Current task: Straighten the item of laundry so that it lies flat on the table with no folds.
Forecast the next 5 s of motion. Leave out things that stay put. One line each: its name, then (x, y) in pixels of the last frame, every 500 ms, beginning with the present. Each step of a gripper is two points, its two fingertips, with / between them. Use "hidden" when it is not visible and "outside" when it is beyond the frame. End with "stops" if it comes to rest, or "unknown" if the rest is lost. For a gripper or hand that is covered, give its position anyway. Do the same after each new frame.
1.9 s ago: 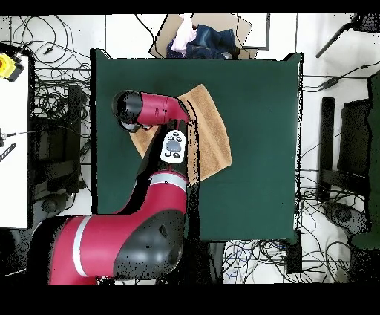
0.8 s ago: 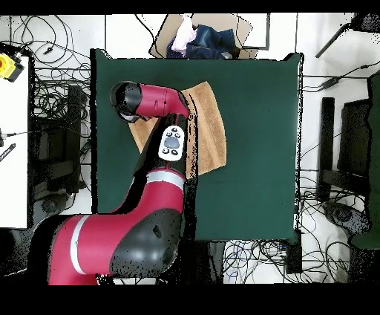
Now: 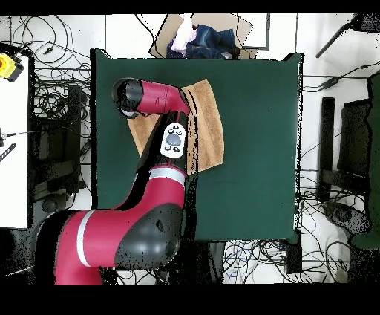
tan towel: (177, 131) (177, 130) (177, 130) (177, 130) (177, 130) (180, 131) (188, 134) (200, 137) (202, 138) (202, 137) (195, 134)
gripper: (144, 107)/(144, 107) (144, 105)/(144, 105) (144, 105)/(144, 105) (144, 105)/(144, 105) (144, 105)/(144, 105) (150, 106)/(150, 106) (176, 105)/(176, 105) (214, 117)/(214, 117) (226, 122)/(226, 122) (225, 123)/(225, 123) (214, 120)/(214, 120)

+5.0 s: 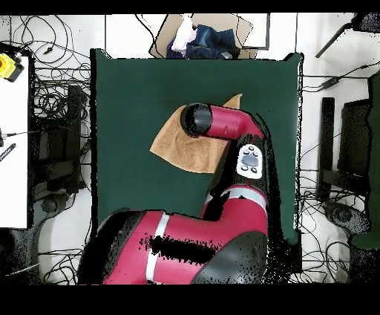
tan towel: (195, 134) (191, 127) (191, 121) stops
gripper: (209, 118)/(209, 118) (189, 96)/(189, 96) (178, 83)/(178, 83) (178, 83)/(178, 83) (175, 79)/(178, 83) (168, 77)/(175, 84) (168, 75)/(176, 82) (169, 73)/(177, 81) (166, 76)/(174, 83) (159, 81)/(168, 88) (157, 64)/(167, 73)

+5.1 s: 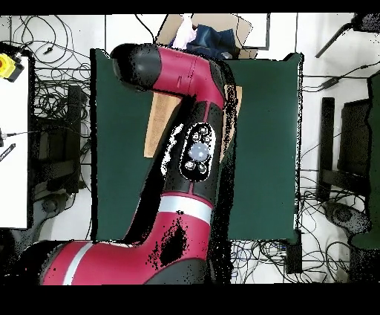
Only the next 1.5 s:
gripper: (157, 63)/(167, 71) (169, 71)/(177, 81) (196, 82)/(202, 94) (193, 90)/(200, 99)

